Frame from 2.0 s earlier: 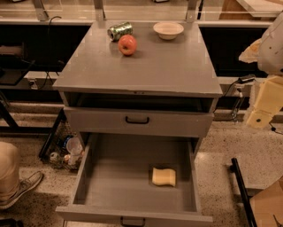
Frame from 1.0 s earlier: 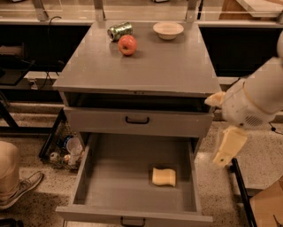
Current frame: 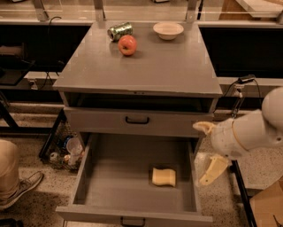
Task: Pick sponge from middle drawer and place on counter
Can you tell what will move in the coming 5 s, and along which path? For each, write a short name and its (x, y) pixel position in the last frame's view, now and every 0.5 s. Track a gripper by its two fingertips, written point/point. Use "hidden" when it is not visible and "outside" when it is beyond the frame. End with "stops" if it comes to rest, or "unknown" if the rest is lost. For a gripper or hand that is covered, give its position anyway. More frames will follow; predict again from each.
robot gripper: (193, 126)/(199, 184) (191, 137)/(198, 191) (184, 145)/(186, 194) (178, 149)/(178, 196) (178, 149)/(179, 194) (176, 149)/(178, 191) (172, 150)/(174, 190) (168, 152)/(171, 192) (165, 156)/(167, 190) (163, 162)/(164, 188) (161, 167)/(161, 185)

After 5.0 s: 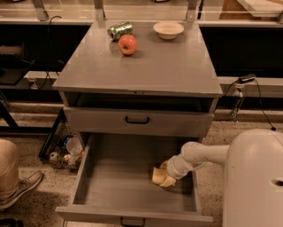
yellow sponge: (164, 177) (169, 175) (175, 172) (180, 171) (187, 171) (190, 162) (195, 149) (200, 133) (199, 127) (200, 95) (194, 76)
robot gripper: (161, 167)/(161, 185) (166, 165)/(167, 184) (171, 162)/(172, 183) (176, 161)/(178, 182) (182, 160)/(185, 183) (185, 151)/(189, 176) (190, 136)/(195, 164) (195, 119)/(199, 149) (194, 113)/(196, 143) (197, 81)/(197, 110) (191, 64)/(190, 90)

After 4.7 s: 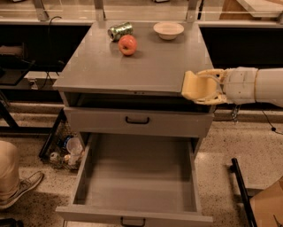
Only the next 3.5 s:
yellow sponge: (199, 87) (191, 71) (184, 64) (178, 60) (176, 59) (175, 57) (173, 63) (172, 70)
robot gripper: (197, 74)/(195, 102) (189, 59)/(187, 84) (182, 52)/(180, 75) (177, 50)/(175, 71) (174, 48)/(172, 69) (173, 46)/(171, 68) (177, 39)/(174, 75) (181, 32)/(176, 82)

